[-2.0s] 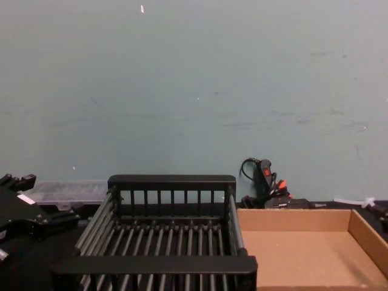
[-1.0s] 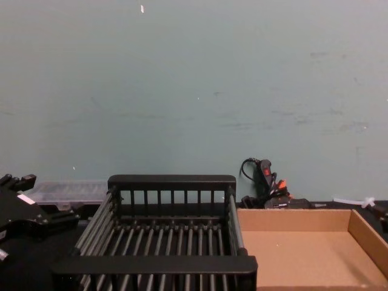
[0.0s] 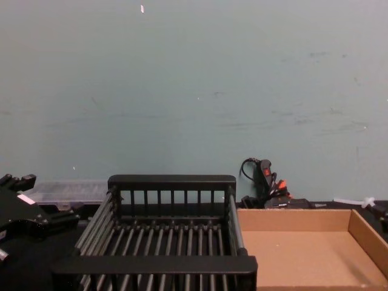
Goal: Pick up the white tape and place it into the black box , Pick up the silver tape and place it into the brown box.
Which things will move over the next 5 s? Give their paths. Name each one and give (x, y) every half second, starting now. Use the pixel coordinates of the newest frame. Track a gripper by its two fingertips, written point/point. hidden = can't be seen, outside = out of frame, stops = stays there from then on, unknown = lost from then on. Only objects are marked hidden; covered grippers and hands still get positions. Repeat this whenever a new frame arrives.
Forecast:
right gripper: (370, 209)/(387, 205) (368, 209)/(387, 205) (367, 210)/(387, 205) (362, 216)/(387, 212) (356, 258)/(387, 251) outside outside outside outside outside outside

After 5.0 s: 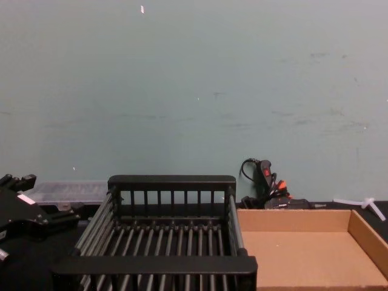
silver tape roll: hidden hidden hidden (367, 290) (358, 260) (341, 233) (320, 213) (310, 229) (308, 242) (315, 254) (317, 259)
right gripper: outside outside outside (377, 290)/(387, 288) (367, 248)/(377, 244) (349, 217)/(359, 212) (327, 199)/(337, 194) (316, 215)/(325, 211) (313, 228)/(323, 224) (308, 228)/(326, 221) (298, 230)/(335, 219)

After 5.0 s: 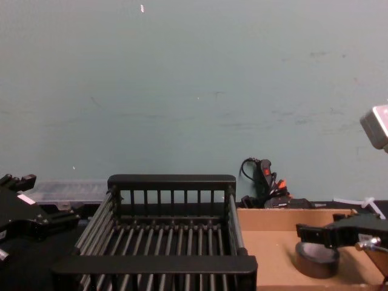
right gripper: (298, 230)/(335, 219) (296, 231)/(339, 218) (297, 218)/(341, 206) (302, 215)/(344, 199) (313, 241)/(352, 216) (303, 290)/(341, 259) (276, 290)/(307, 287) (276, 290)/(309, 290) outside outside outside

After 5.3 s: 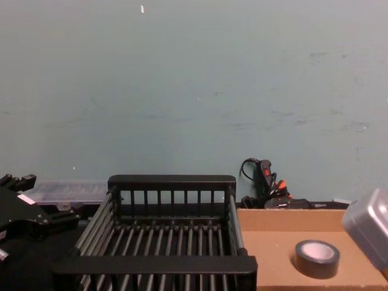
white tape roll: hidden hidden hidden hidden hidden hidden hidden (240, 284) (218, 251) (197, 218) (184, 207)
right gripper: outside outside outside outside outside outside outside (253, 271)/(259, 261) (229, 224)/(235, 217) (211, 197)/(217, 191) (199, 190)/(204, 185)

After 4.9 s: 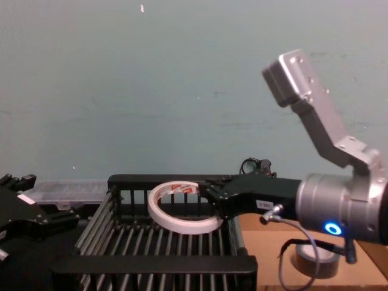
white tape roll: (186, 207) (182, 214) (186, 237) (191, 251) (195, 255) stops
right gripper: (200, 190)/(206, 185) (196, 197)/(202, 193) (193, 202)/(203, 196) (187, 206)/(210, 191) (181, 209)/(218, 186) (190, 196)/(229, 175) (240, 167)/(282, 150) (290, 182)/(333, 166) (306, 204)/(350, 189) (306, 211)/(349, 195) (305, 210)/(349, 194)

